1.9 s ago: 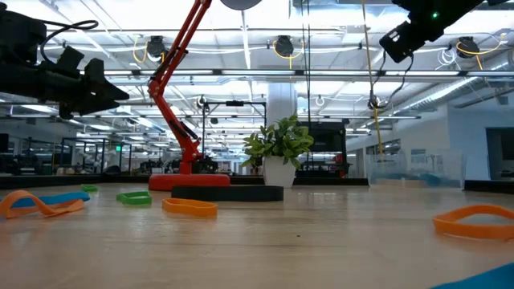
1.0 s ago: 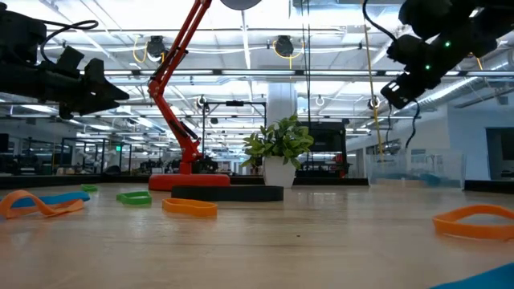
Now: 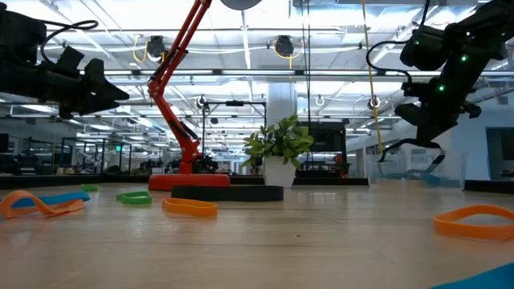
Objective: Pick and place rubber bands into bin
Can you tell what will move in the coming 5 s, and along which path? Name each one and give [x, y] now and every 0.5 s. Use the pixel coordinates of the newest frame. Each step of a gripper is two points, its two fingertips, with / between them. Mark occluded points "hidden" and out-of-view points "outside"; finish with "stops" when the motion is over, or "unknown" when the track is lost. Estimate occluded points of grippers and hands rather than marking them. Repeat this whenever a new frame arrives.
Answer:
black rubber band: [413, 158] [413, 166] [414, 171] stops
robot's right gripper: [420, 143]/[420, 143] [426, 157]/[427, 157] [420, 156]/[425, 155] [386, 137]/[389, 142] [371, 81]/[362, 89] [378, 77]/[367, 78] [398, 109]/[389, 111] [444, 103]/[440, 109] [450, 99]/[435, 114] [477, 100]/[443, 116] outside/[491, 146]

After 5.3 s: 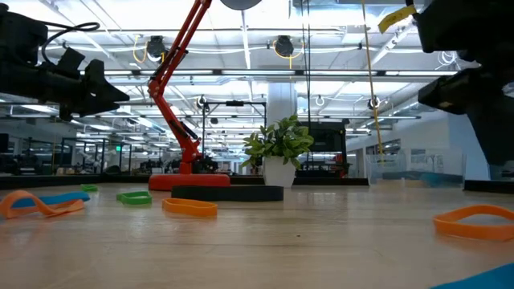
thin dark red rubber band: hidden hidden hidden hidden hidden hidden [387, 90] [388, 54] [401, 66] [397, 98] [400, 131]
robot's right gripper: outside/[504, 162] outside outside outside outside outside [389, 63]/[389, 63] [385, 9]/[385, 9] [391, 31]/[391, 31] [400, 69]/[400, 69] [403, 110]/[403, 110]

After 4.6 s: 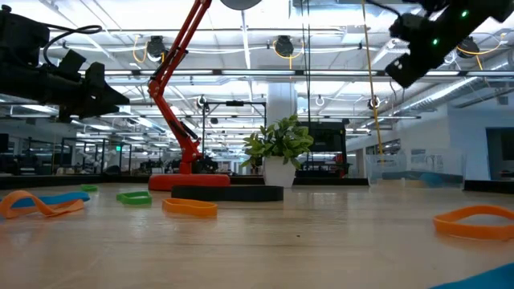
thin dark red rubber band: [395, 104] [401, 137] [405, 157] [408, 166] [410, 171] stops
robot's right gripper: [401, 79]/[401, 79] [404, 118]/[404, 118] [404, 142]/[404, 142] [416, 162]/[416, 162] [413, 158]/[413, 158] [405, 146]/[406, 146] [396, 142]/[404, 141] [384, 123]/[390, 123] [361, 58]/[358, 65] [356, 19]/[352, 23] [342, 30]/[341, 31]

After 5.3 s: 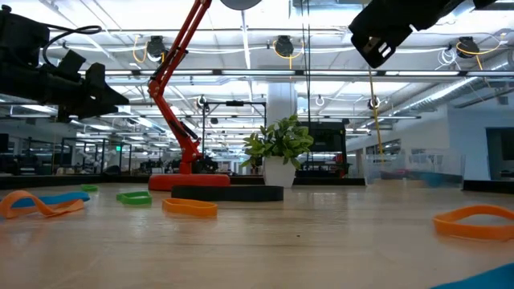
orange rubber band: [477, 222] [477, 222] [477, 222] [477, 222] [477, 222] [477, 222] [477, 222] [477, 222] [477, 222] [450, 186] [406, 126]
robot's right gripper: [354, 27]/[353, 28] [356, 22]/[352, 28] [364, 15]/[347, 37] [391, 51]/[366, 70] [425, 108]/[389, 120] [481, 177]/[427, 182] outside/[450, 224] [512, 217]/[450, 220] [488, 219]/[437, 218] [476, 222]/[449, 221] [456, 218]/[456, 218]

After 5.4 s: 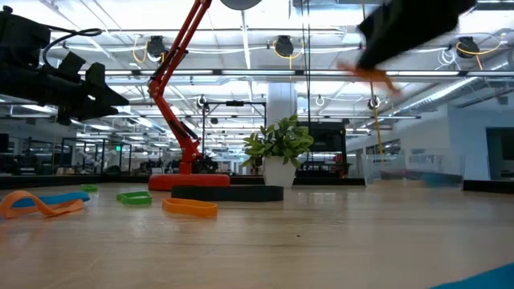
orange rubber band: [370, 77] [385, 95] [400, 113] [412, 131] [409, 149] [407, 155] [405, 159] [402, 167] [401, 172] stops
robot's right gripper: [360, 72]/[360, 72] [367, 7]/[367, 7] [393, 59]/[393, 59] [415, 126]/[415, 126] [418, 147]/[418, 147] [408, 143]/[409, 143] [409, 143]/[409, 143] [409, 143]/[409, 143] [407, 144]/[411, 142] [349, 95]/[349, 98] [341, 59]/[336, 61]

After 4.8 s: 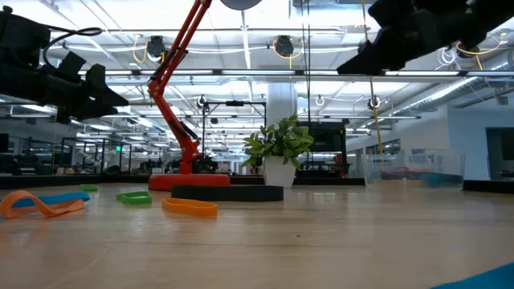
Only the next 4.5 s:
robot's right gripper: [344, 67]/[339, 70] [329, 49]/[323, 50] [340, 41]/[327, 44] [364, 8]/[341, 21] outside/[463, 127] outside outside outside outside outside

